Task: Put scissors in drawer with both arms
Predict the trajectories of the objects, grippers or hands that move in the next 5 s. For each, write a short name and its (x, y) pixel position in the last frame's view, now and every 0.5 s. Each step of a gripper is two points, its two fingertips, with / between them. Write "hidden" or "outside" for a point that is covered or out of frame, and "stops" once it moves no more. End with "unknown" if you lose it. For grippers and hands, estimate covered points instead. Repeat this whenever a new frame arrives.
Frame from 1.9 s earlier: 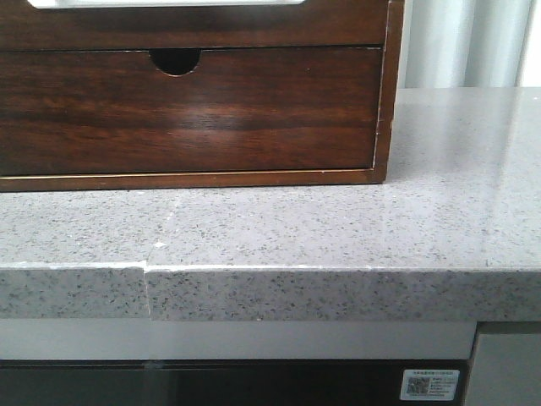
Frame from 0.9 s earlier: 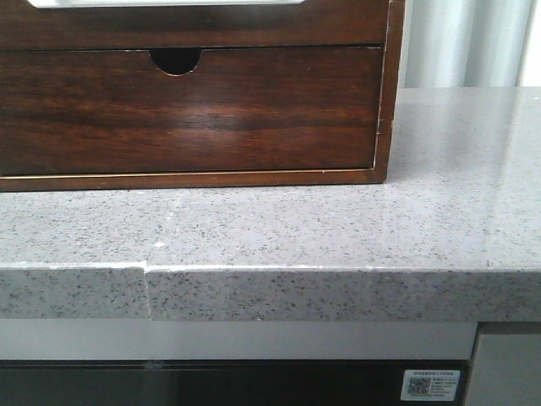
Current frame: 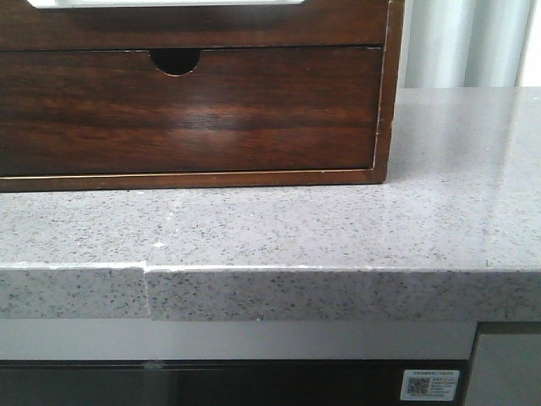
dark wooden drawer with white handle: (193, 25) (193, 25) (193, 25) (193, 25) (193, 25) (193, 25) (193, 25) (194, 26) (204, 27) (218, 32) (229, 39)
left gripper: outside outside outside outside outside outside (72, 26)/(64, 17) (102, 8)/(96, 1) outside outside outside

